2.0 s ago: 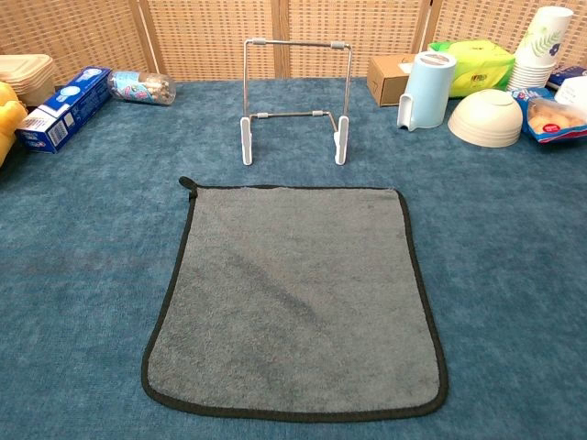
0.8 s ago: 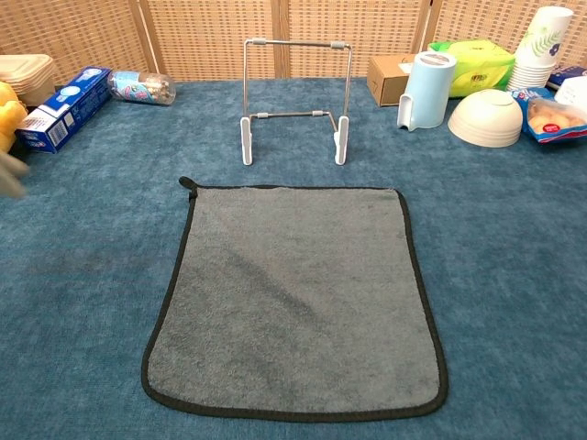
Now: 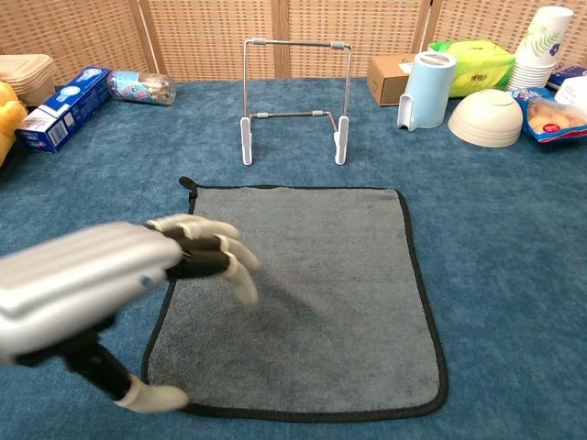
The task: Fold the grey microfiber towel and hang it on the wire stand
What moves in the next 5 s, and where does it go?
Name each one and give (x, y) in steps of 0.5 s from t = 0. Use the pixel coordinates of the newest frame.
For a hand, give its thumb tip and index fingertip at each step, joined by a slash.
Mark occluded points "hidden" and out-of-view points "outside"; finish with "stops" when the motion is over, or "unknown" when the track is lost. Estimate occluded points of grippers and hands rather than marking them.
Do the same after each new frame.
grey and blue microfiber towel: (296, 306) (296, 306) (296, 306) (296, 306) (297, 303) (299, 298) (300, 292) (297, 278) (297, 257) (298, 245) (299, 237)
left robot hand: (186, 400)/(252, 302) (247, 434)/(305, 347) (270, 423)/(322, 338) (277, 424)/(328, 341) (281, 403)/(321, 334) (284, 369)/(307, 334) (281, 350)/(288, 341) (273, 305)/(280, 296) (271, 243)/(277, 235) (285, 207)/(290, 199) (296, 200)/(299, 192)

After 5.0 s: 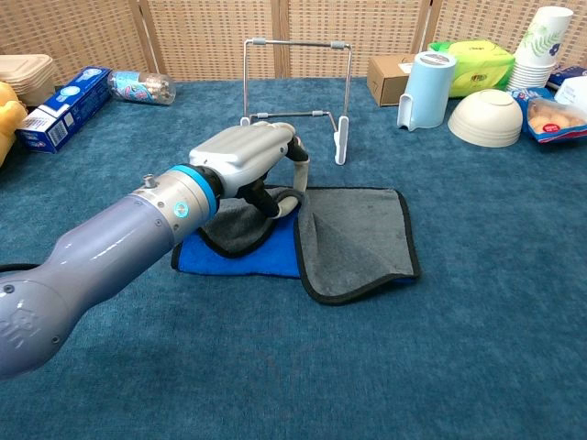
left robot hand: (296, 200)/(299, 192) (301, 205)/(311, 191) (298, 204)/(324, 134) (277, 206)/(304, 146) (226, 229)/(255, 176) (219, 235)/(248, 183) (209, 244)/(240, 192) (223, 243)/(251, 193) (227, 236)/(243, 204) (226, 222)/(233, 212) (214, 208)/(220, 200)

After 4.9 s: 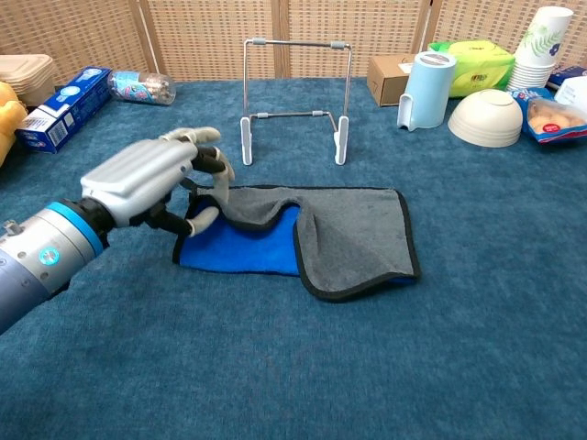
grey and blue microfiber towel: (300, 236) (296, 231) (296, 231) (296, 231) (295, 230) (295, 230) (295, 230) (295, 230) (295, 230) (293, 226) (292, 225)
left robot hand: (217, 211)/(223, 203) (203, 195)/(206, 189) (201, 203)/(209, 186) (200, 203)/(216, 144) (197, 194)/(212, 135) (189, 181)/(202, 116) (219, 205)/(234, 134) (232, 205)/(240, 167) (227, 201)/(225, 181) (220, 189)/(213, 178) (225, 192)/(229, 164)

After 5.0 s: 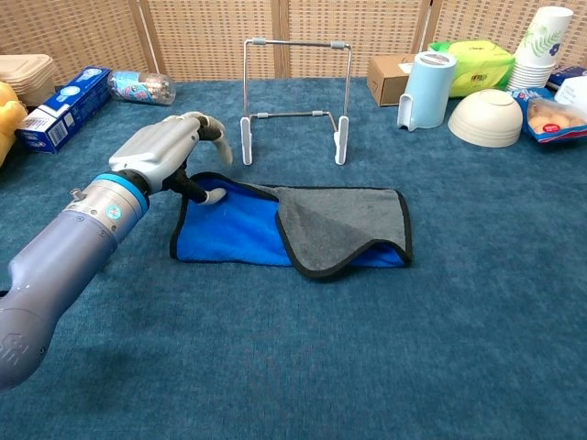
left robot hand: (225, 192)/(229, 164) (236, 182)/(247, 105) (149, 188)/(169, 106) (26, 195)/(39, 115) outside outside outside outside outside outside outside
right robot hand: outside outside outside outside (569, 234)/(510, 132) (473, 266)/(409, 168) (405, 275)/(343, 184) (362, 282)/(302, 194) (338, 281)/(278, 196) (323, 274)/(266, 195) (323, 259)/(277, 195)

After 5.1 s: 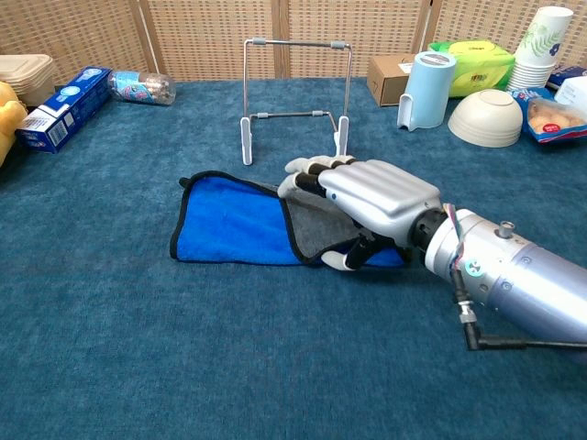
right robot hand: (323, 256)/(280, 195) (338, 236)/(306, 189) (371, 205)/(340, 159) (397, 177)/(370, 126) (419, 194)/(385, 137) (410, 233)/(371, 172) (398, 245)/(359, 188) (409, 241)/(367, 181) (381, 236)/(338, 174) (383, 246)/(340, 185) (408, 247)/(366, 186)

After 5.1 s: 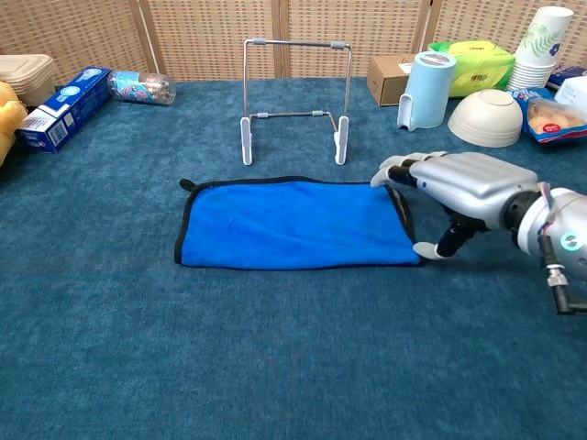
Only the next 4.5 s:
left robot hand: outside outside outside (27, 184)/(64, 125) (116, 205)/(155, 154) (150, 216)/(187, 168) (172, 216)/(209, 168) (187, 223)/(225, 179) (197, 223)/(234, 178) (208, 219)/(242, 180)
right robot hand: (415, 247)/(372, 185) (432, 195)/(395, 126) (520, 135)/(489, 51) (585, 105)/(563, 27) outside outside outside outside outside outside

